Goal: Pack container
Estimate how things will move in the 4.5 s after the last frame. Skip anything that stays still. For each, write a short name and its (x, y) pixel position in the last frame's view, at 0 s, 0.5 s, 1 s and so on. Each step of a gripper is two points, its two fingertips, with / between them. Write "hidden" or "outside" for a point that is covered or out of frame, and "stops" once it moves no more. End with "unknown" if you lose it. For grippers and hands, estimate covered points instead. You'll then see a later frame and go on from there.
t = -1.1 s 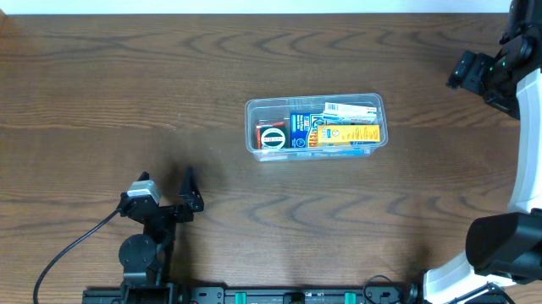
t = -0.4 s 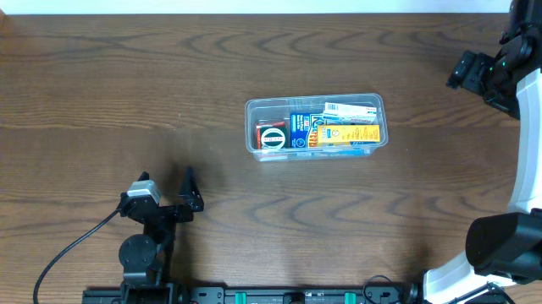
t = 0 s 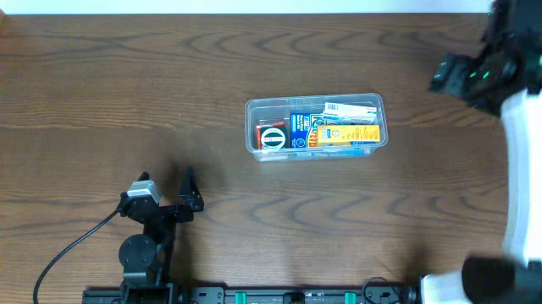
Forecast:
robot's right gripper: (432, 82)/(481, 99) (409, 181)/(461, 191) (417, 158)/(469, 161) (382, 169)/(429, 160) (378, 175)/(423, 166) stops

